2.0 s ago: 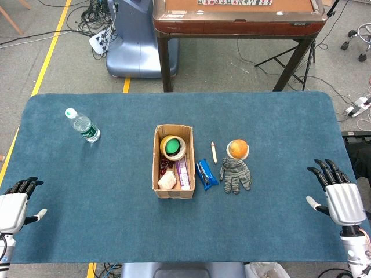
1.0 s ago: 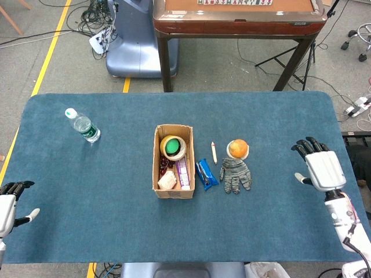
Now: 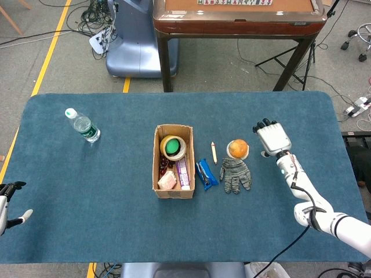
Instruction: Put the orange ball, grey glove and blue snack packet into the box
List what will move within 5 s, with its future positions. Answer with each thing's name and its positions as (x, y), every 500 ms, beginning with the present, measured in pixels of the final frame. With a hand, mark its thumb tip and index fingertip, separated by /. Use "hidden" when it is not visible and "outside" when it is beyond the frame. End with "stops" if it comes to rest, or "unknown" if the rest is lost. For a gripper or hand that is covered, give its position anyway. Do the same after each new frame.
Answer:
orange ball-like jelly cup: (238, 149) (238, 149) (238, 150) (237, 150) (234, 147) (219, 141) (195, 146) (178, 161) (173, 173) stops
left robot hand: (32, 210)/(26, 184) (27, 209)/(20, 183) (24, 209)/(17, 182) (25, 209)/(17, 182) (25, 209)/(18, 182) (25, 209)/(17, 182) (24, 210)/(17, 183) (26, 210)/(18, 184) (27, 210)/(20, 185) stops
right robot hand: (262, 153)/(254, 131) (252, 154)/(243, 132) (244, 158)/(234, 137) (241, 159)/(232, 138) (239, 157)/(229, 135) (227, 151)/(214, 128) (204, 156)/(189, 133) (188, 167)/(167, 141) (193, 169)/(163, 134) (220, 160)/(201, 125) (233, 162)/(217, 130)

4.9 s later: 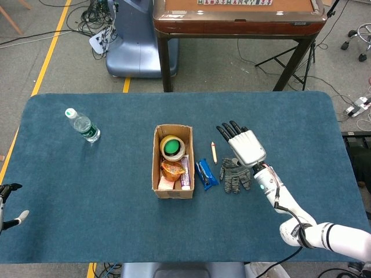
grey knit glove: (235, 174) (235, 174) (235, 174) (236, 175) (228, 169) (209, 163) (187, 167) (181, 172) (182, 173) (183, 170) (178, 172)
left robot hand: (28, 211)/(22, 186) (27, 212)/(20, 187) (26, 212)/(19, 187) (25, 212)/(18, 187) (25, 212)/(18, 187) (24, 212)/(17, 187) stops
right robot hand: (233, 160)/(217, 127) (233, 169)/(218, 141) (233, 175)/(220, 153) (234, 176)/(224, 160) (228, 171)/(221, 159) (213, 168)/(206, 153) (192, 169)/(184, 154) (184, 172)/(165, 149) (186, 172)/(162, 142) (186, 170)/(166, 136) (177, 180)/(159, 147)

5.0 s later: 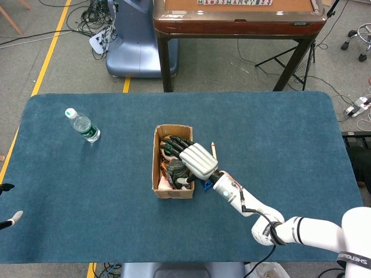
blue snack packet: (206, 174) (206, 174) (206, 174) (206, 174) (206, 174) (206, 174) (208, 174) (213, 175) (218, 178) stops
right robot hand: (177, 180)/(159, 147) (192, 170)/(172, 138) (217, 164)/(200, 138) (220, 164)/(211, 156) (208, 168)/(202, 163) (200, 172)/(197, 166) (203, 173)/(199, 167) (214, 173)/(208, 167) (225, 175)/(216, 163) (230, 178)/(216, 161) (226, 180)/(212, 164)

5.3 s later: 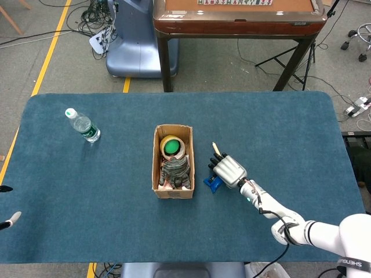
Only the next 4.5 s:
blue snack packet: (219, 178) (219, 178) (220, 176) (215, 166) (192, 162) (175, 162) (169, 162) stops
left robot hand: (20, 212)/(13, 189) (20, 212)/(13, 188) (21, 212)/(13, 189) (23, 213)/(15, 189) (21, 212)/(13, 189) (18, 213)/(10, 189) (22, 214)/(14, 190) (34, 215)/(30, 191) (44, 213)/(41, 190) (47, 213)/(44, 191)
right robot hand: (223, 181)/(209, 166) (223, 181)/(212, 167) (226, 179)/(213, 163) (226, 172)/(210, 151) (203, 166)/(187, 146) (186, 166)/(168, 143) (196, 166)/(176, 140) (242, 169)/(228, 139) (290, 178)/(285, 147) (322, 188)/(325, 158)

